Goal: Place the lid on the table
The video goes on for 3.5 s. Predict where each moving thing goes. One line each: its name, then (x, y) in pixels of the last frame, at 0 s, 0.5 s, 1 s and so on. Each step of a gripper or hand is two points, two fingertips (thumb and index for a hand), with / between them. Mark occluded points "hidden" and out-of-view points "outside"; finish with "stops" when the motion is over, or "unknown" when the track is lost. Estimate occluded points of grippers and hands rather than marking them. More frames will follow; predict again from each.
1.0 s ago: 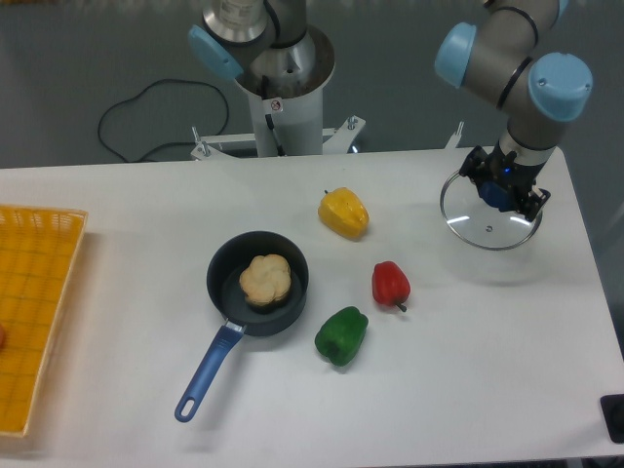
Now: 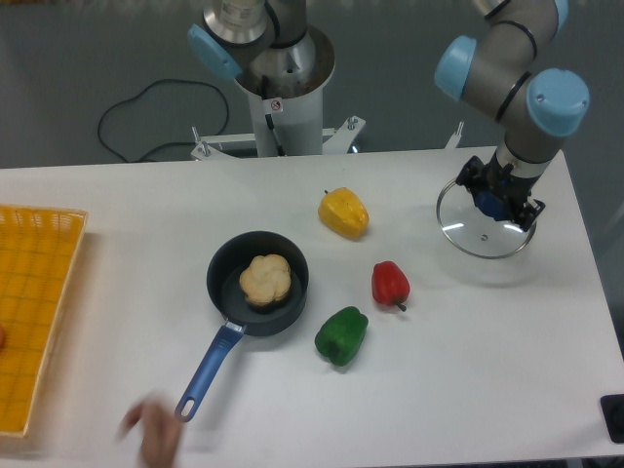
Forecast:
glass lid with blue knob: (486, 218) (494, 231) (499, 243) (497, 249) stops
round beige bread roll: (265, 280) (265, 280) (255, 260) (407, 375) (424, 388) stops
human hand: (122, 432)/(147, 402) (200, 340)/(220, 319) (237, 280)/(253, 261) (378, 395)/(396, 382) outside outside outside outside
gripper: (492, 218)/(478, 209) (503, 234)/(489, 224) (507, 244)/(493, 235) (505, 250)/(491, 239) (504, 252)/(489, 241) (507, 254)/(486, 239) (514, 257)/(482, 234) (531, 244)/(487, 216)

